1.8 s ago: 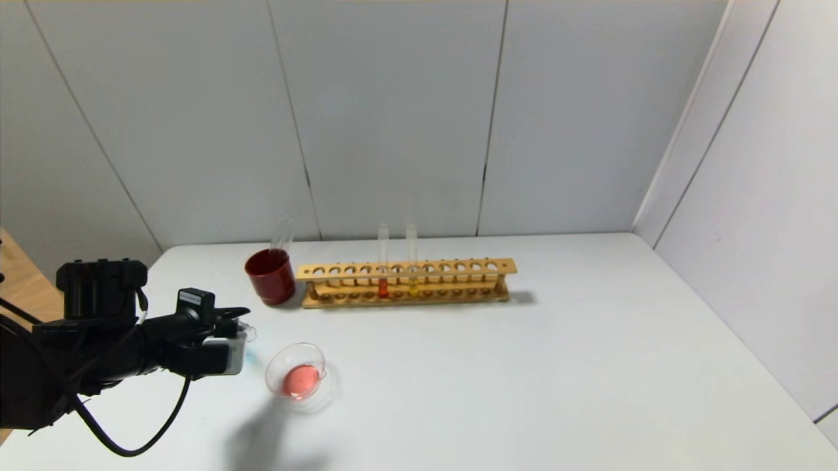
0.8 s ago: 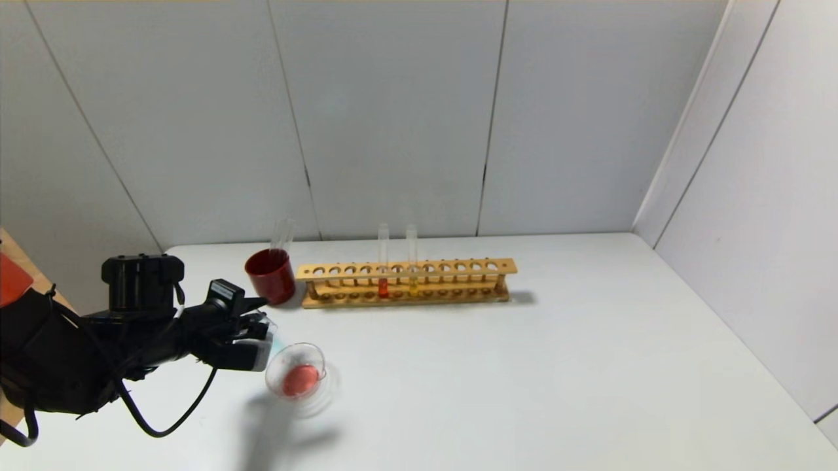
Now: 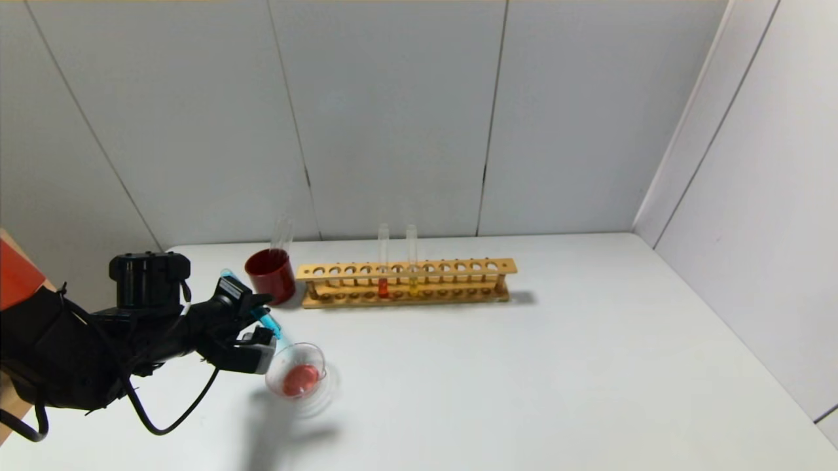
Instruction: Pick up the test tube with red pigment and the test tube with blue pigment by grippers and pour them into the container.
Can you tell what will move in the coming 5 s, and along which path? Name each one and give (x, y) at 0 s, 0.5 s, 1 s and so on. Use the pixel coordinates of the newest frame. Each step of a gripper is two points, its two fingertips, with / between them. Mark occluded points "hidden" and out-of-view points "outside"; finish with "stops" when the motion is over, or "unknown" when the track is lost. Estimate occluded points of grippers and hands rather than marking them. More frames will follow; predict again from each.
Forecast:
test tube with blue pigment: (257, 309) (260, 311) (261, 310) (269, 309) (269, 304) (268, 300) (270, 291) (278, 276) (275, 260) (273, 252) (255, 266)
robot's left gripper: (269, 298)/(266, 307) (272, 304)/(269, 313) (274, 302)/(271, 310) (286, 303)/(282, 311) (285, 301)/(281, 308) (286, 300)/(281, 306) (287, 290)/(283, 296) (297, 277)/(292, 282) (296, 262)/(290, 266) (293, 256)/(287, 260) (265, 275)/(259, 280)

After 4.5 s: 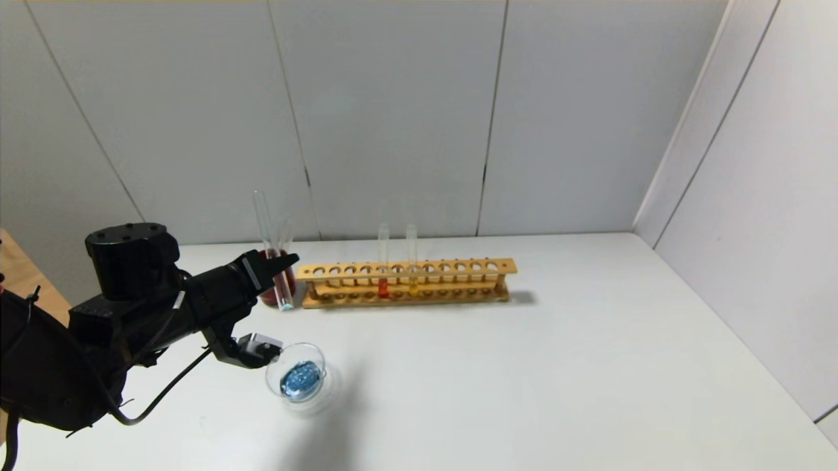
test tube with blue pigment: (272, 251) (253, 266) (237, 271) (225, 229) (237, 223) (255, 235) (265, 245) (265, 249) stops
robot's left gripper: (293, 256)/(287, 260) (260, 277)/(254, 283) (230, 254)/(231, 264) (228, 206)/(237, 212) (234, 200)/(244, 202) (256, 207)/(265, 209) (265, 206)/(273, 208) (263, 208)/(280, 213) (239, 188)/(290, 202) (162, 142)/(235, 160) outside/(90, 174)

